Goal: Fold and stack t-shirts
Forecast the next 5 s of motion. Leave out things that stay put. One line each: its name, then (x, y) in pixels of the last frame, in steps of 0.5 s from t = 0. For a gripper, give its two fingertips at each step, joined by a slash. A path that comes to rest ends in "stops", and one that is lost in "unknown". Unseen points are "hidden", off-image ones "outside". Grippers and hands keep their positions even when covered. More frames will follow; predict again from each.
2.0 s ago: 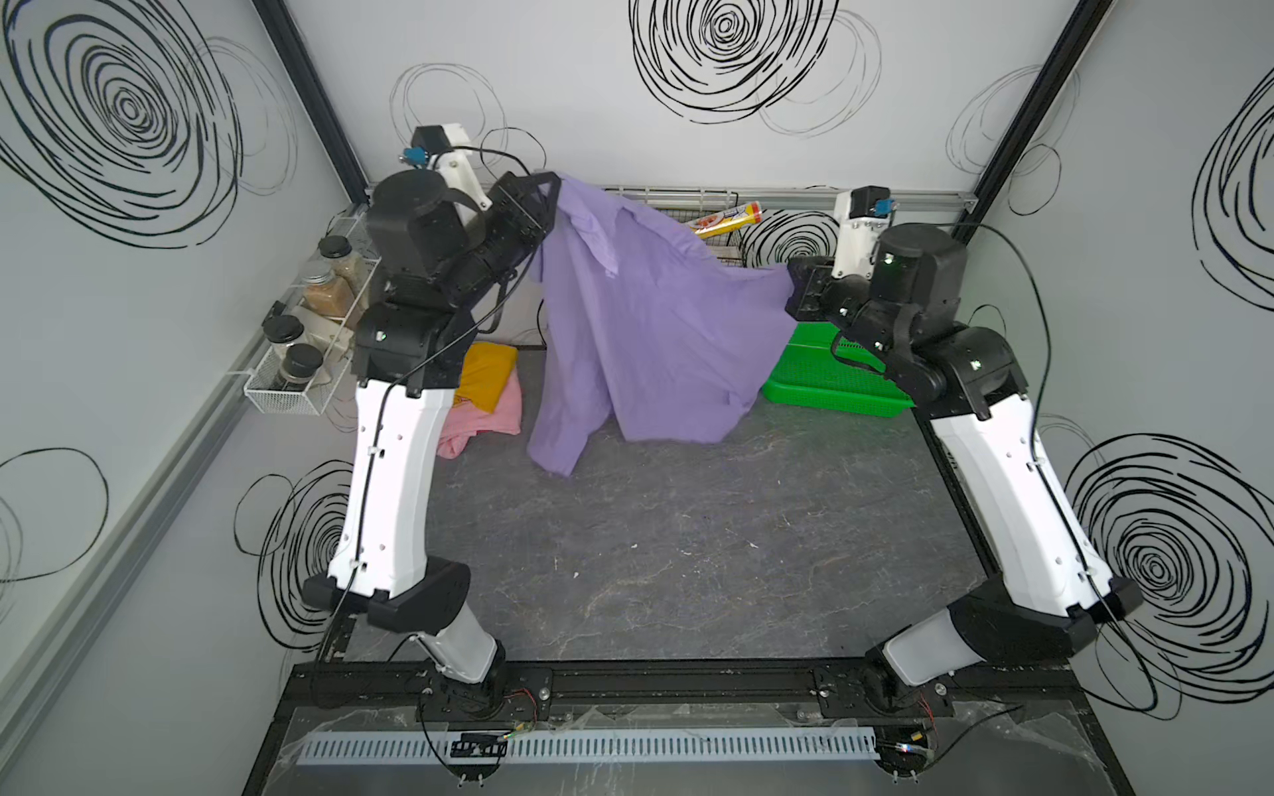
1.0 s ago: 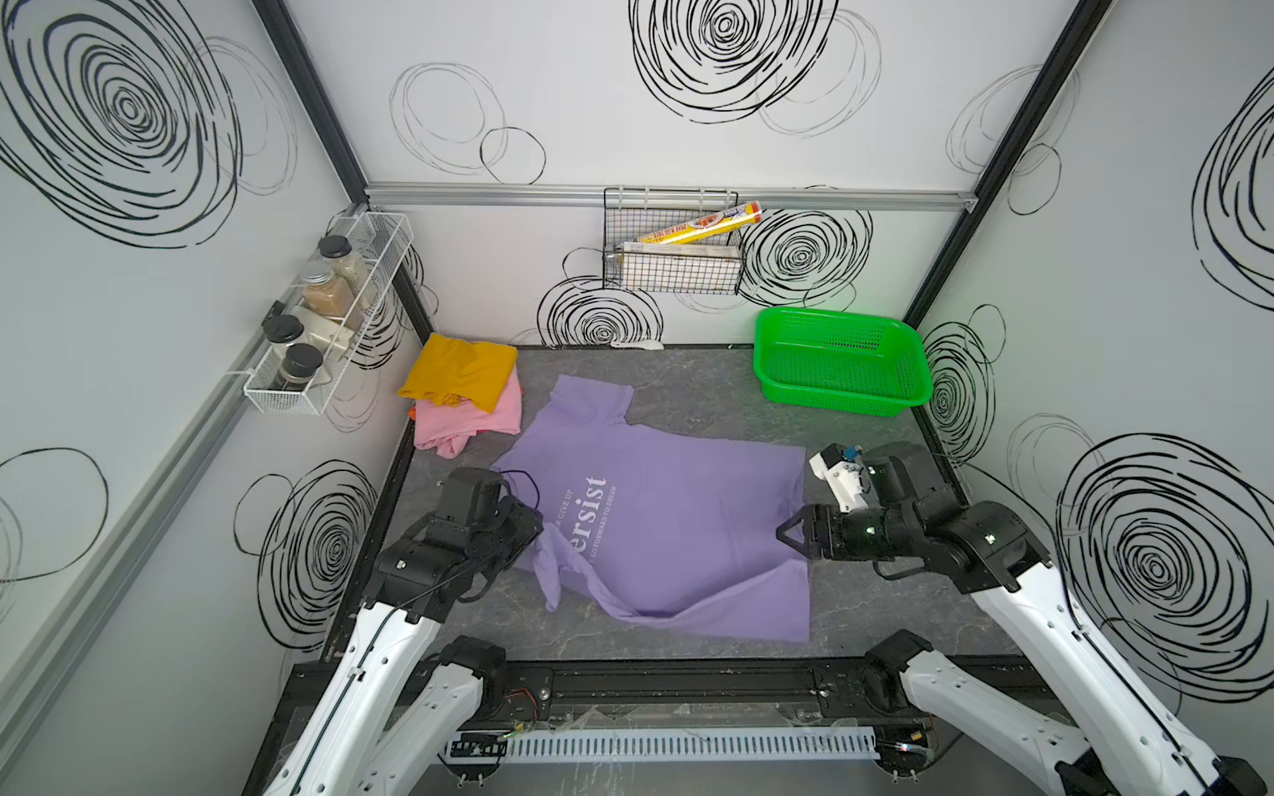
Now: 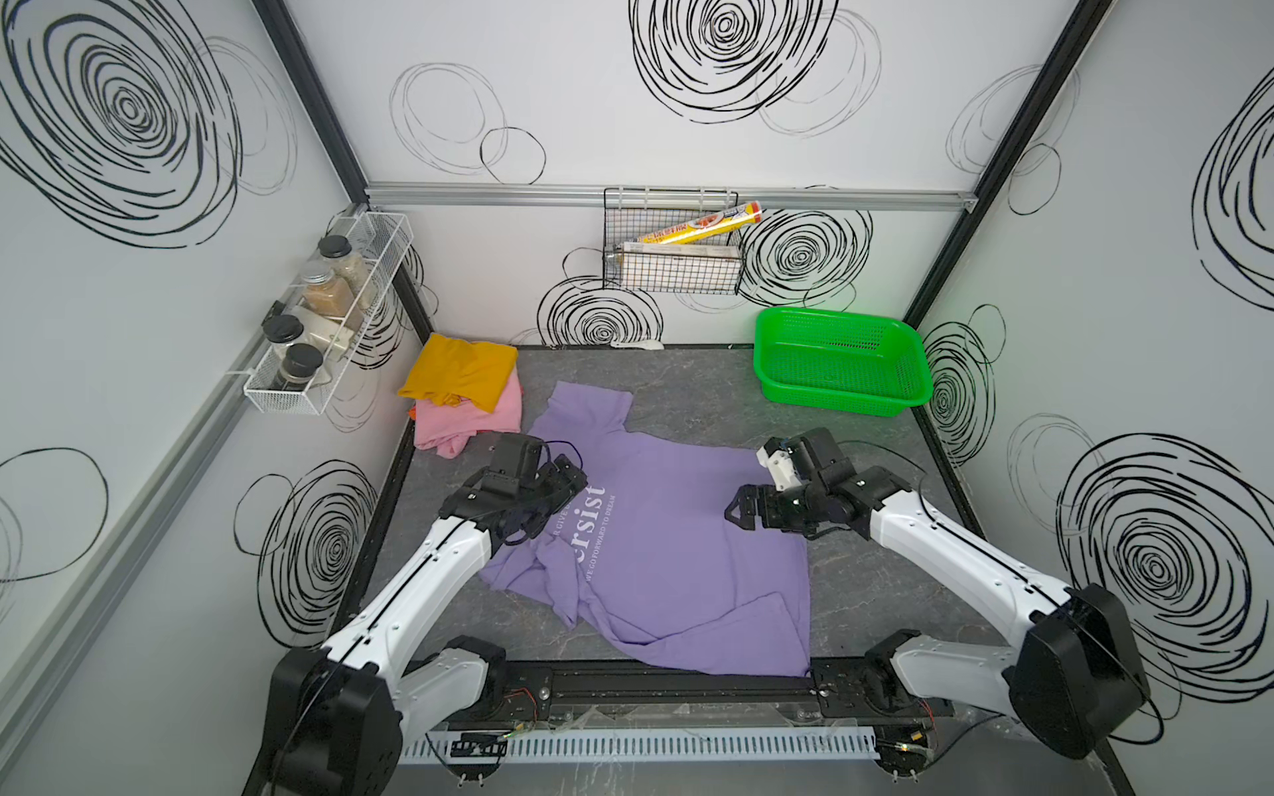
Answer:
purple t-shirt: (657, 541) (657, 541) (668, 496) (669, 468) stops
robot's left gripper: (552, 509)/(585, 475) (572, 507)/(606, 479) (598, 456)/(629, 432) (604, 423)/(632, 399) (583, 419)/(616, 392) (563, 504)/(595, 478) (584, 490)/(584, 490) (583, 459)/(584, 458) stops
robot's right gripper: (725, 515)/(768, 520) (719, 525)/(763, 528) (718, 470)/(761, 476) (729, 419)/(771, 425) (730, 433)/(777, 435) (746, 491)/(793, 494) (751, 503)/(799, 507) (767, 538)/(813, 546) (766, 546)/(794, 552) (763, 543)/(791, 548) (773, 544)/(774, 544)

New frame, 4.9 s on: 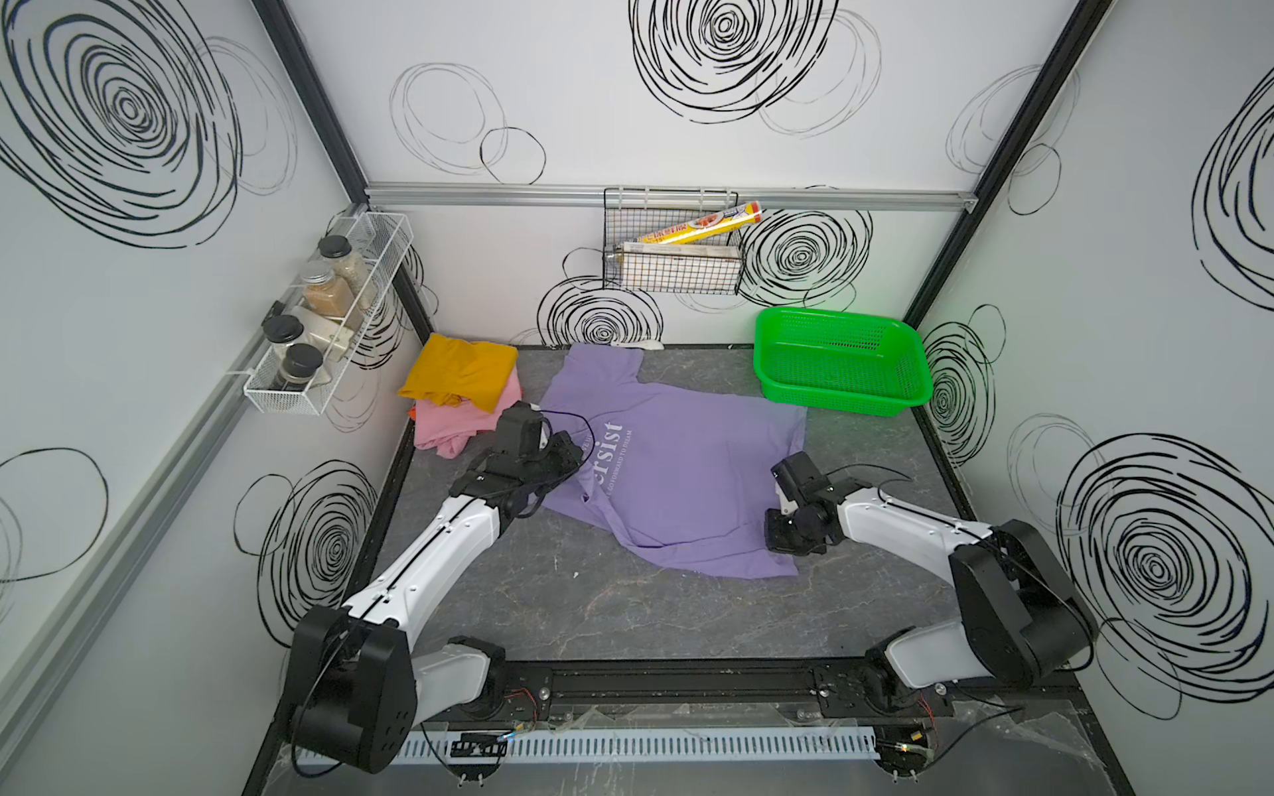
robot's left gripper: (580, 452)/(580, 451) (580, 456)/(580, 455) (580, 456)/(581, 455) (580, 456)/(581, 455) (577, 437)/(578, 436) (583, 407)/(584, 407) (590, 411)/(590, 410) (590, 405)/(590, 404) (575, 403)/(575, 402) (562, 399)/(562, 398) (549, 414)/(579, 384)
robot's right gripper: (770, 544)/(777, 545) (774, 535)/(781, 536) (776, 532)/(783, 532) (780, 532)/(781, 532) (787, 495)/(788, 496) (801, 501)/(802, 501) (813, 509)/(814, 509) (811, 509)/(813, 509) (803, 492)/(804, 492) (803, 490)/(804, 490) (779, 489)/(832, 490)

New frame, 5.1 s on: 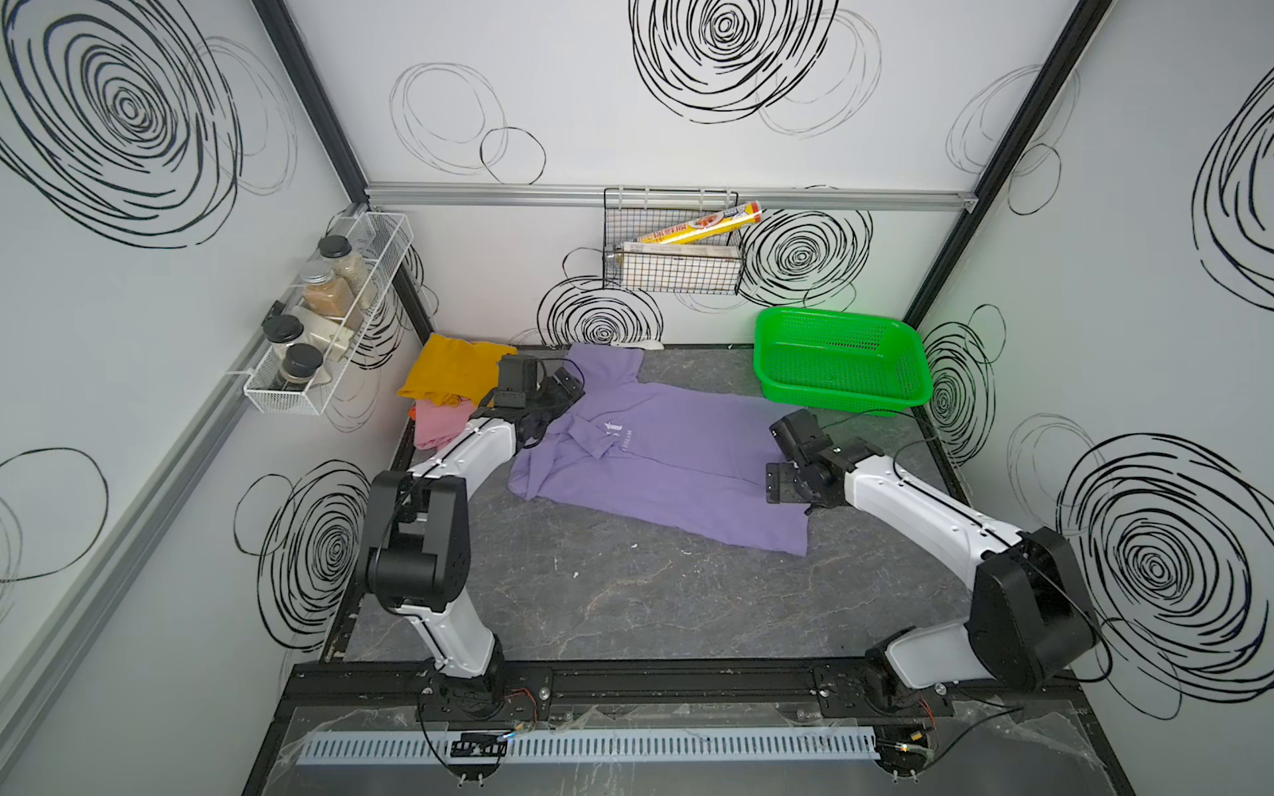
purple t-shirt: (661, 452) (661, 452) (661, 452) (661, 452) (661, 466) (657, 496) (655, 507) stops
robot's left gripper: (551, 412)/(582, 383) (562, 412)/(595, 385) (596, 424)/(630, 401) (597, 454)/(633, 434) (598, 477)/(636, 459) (585, 533)/(627, 513) (564, 549)/(608, 526) (560, 449)/(603, 424) (562, 397)/(601, 380) (561, 398)/(598, 383) (578, 396)/(578, 396)
robot's right gripper: (778, 486)/(832, 489) (755, 474)/(807, 477) (715, 472)/(759, 472) (707, 488)/(749, 489) (713, 524)/(757, 526) (715, 569)/(761, 568) (731, 577)/(779, 577) (700, 476)/(747, 472) (711, 419)/(757, 419) (726, 457)/(772, 457) (736, 444)/(784, 450)

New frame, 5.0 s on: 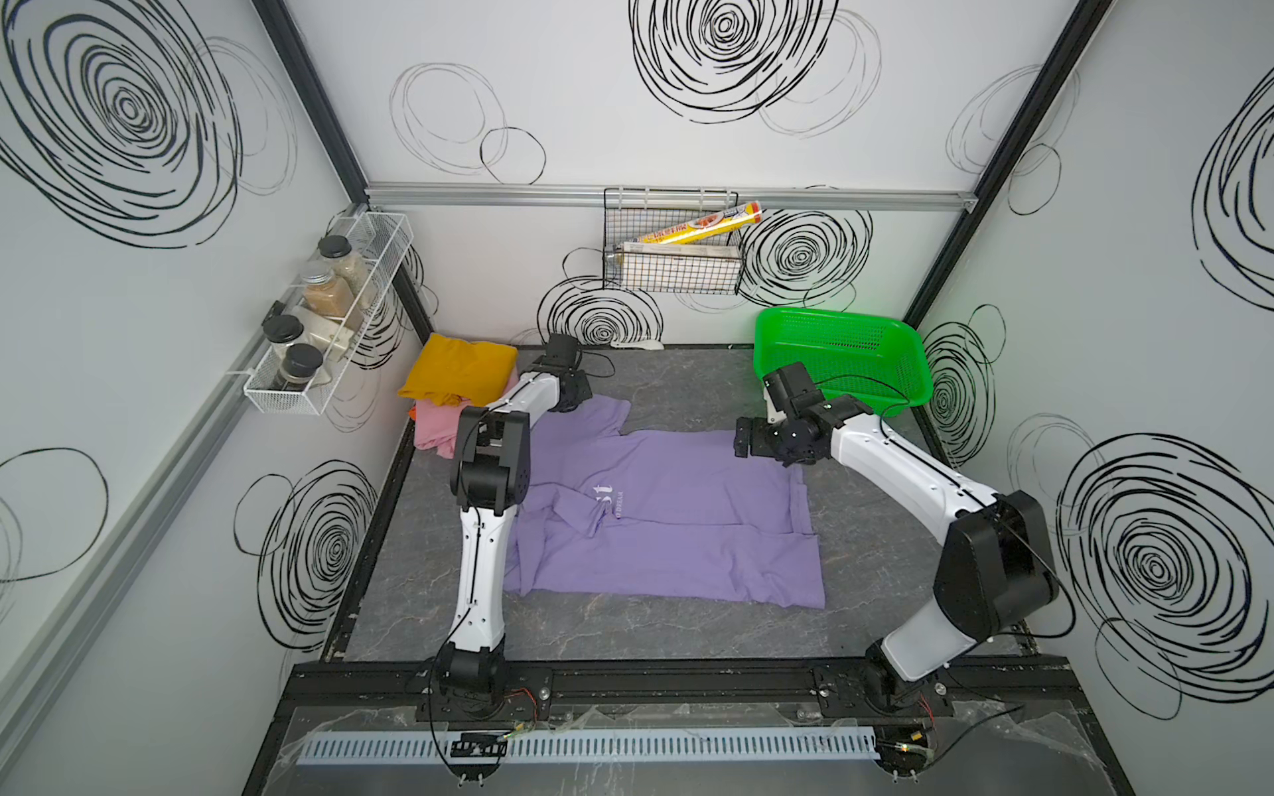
robot's left gripper: (578, 396)/(578, 396) (579, 398)/(580, 398) (581, 399)/(582, 399) (579, 400)/(580, 400) (578, 379)/(578, 378) (553, 401)/(590, 386) (567, 399)/(571, 398) (569, 393)/(570, 393) (566, 377)/(567, 376) (559, 400)/(560, 399) (542, 419)/(543, 419)
robot's right gripper: (736, 444)/(784, 450) (750, 440)/(795, 450) (764, 425)/(807, 438) (775, 434)/(802, 443) (786, 433)/(787, 433) (786, 433)/(788, 433) (786, 432)/(788, 433) (785, 431)/(786, 432) (789, 424)/(790, 424) (800, 444)/(801, 444) (793, 459)/(795, 459)

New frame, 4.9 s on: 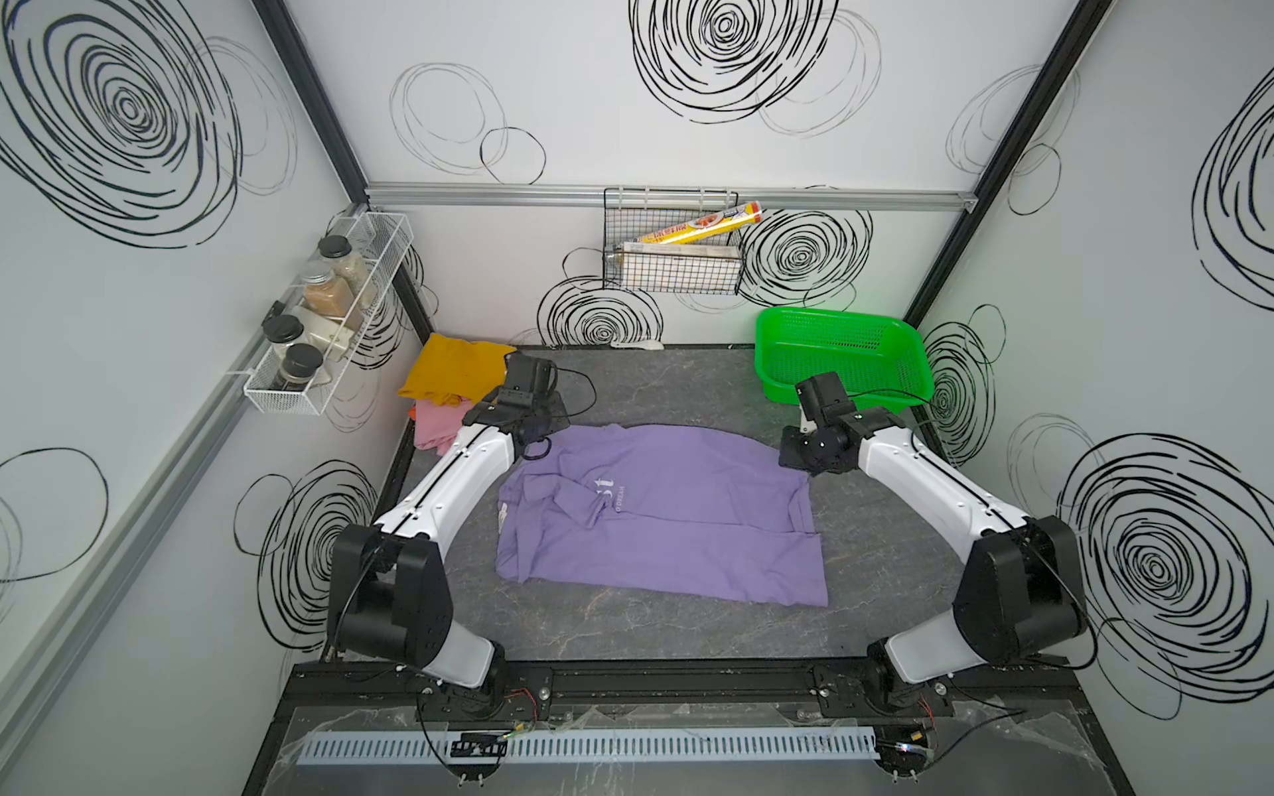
purple t-shirt: (659, 511) (661, 519) (659, 532) stops
robot's left gripper: (546, 414)/(547, 414) (532, 434)/(533, 433) (518, 446)/(518, 446) (487, 472)/(488, 472) (485, 499)/(485, 498) (455, 525)/(479, 497) (489, 484)/(521, 445) (564, 493)/(603, 461) (584, 535)/(626, 506) (556, 591)/(601, 558) (540, 612)/(585, 577)
robot's right gripper: (793, 456)/(795, 457) (803, 473)/(805, 473) (828, 497)/(829, 497) (837, 519)/(839, 519) (843, 526)/(845, 527) (835, 501)/(893, 523) (791, 492)/(843, 508) (745, 486)/(784, 497) (736, 495)/(776, 507) (728, 479)/(768, 489) (737, 483)/(777, 493)

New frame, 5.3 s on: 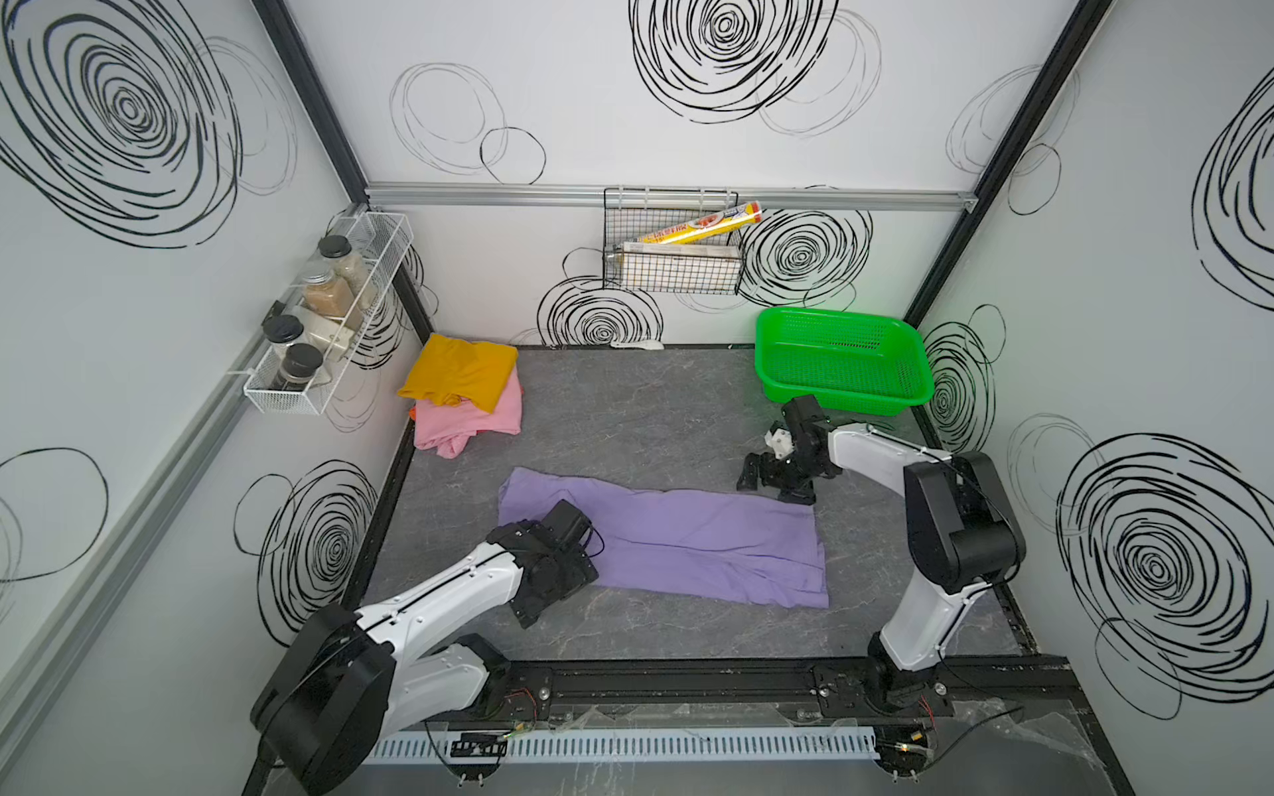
purple t-shirt: (655, 539) (660, 542) (671, 538) (679, 529) (679, 521) (672, 514) stops
robot's left gripper: (538, 609)/(584, 577) (536, 584)/(580, 554) (550, 535)/(591, 508) (582, 471)/(620, 446) (614, 430)/(648, 404) (639, 403)/(669, 376) (630, 407)/(663, 380) (600, 485)/(642, 461) (588, 565)/(634, 542) (587, 617)/(632, 589) (618, 637)/(658, 607)
robot's right gripper: (737, 488)/(778, 499) (743, 511)/(785, 523) (729, 539)/(773, 548) (722, 559)/(766, 569) (705, 588)/(749, 595) (670, 598)/(715, 599) (663, 566)/(711, 560) (688, 571)/(737, 564) (712, 600)/(759, 598) (713, 606)/(755, 611) (699, 610)/(734, 616)

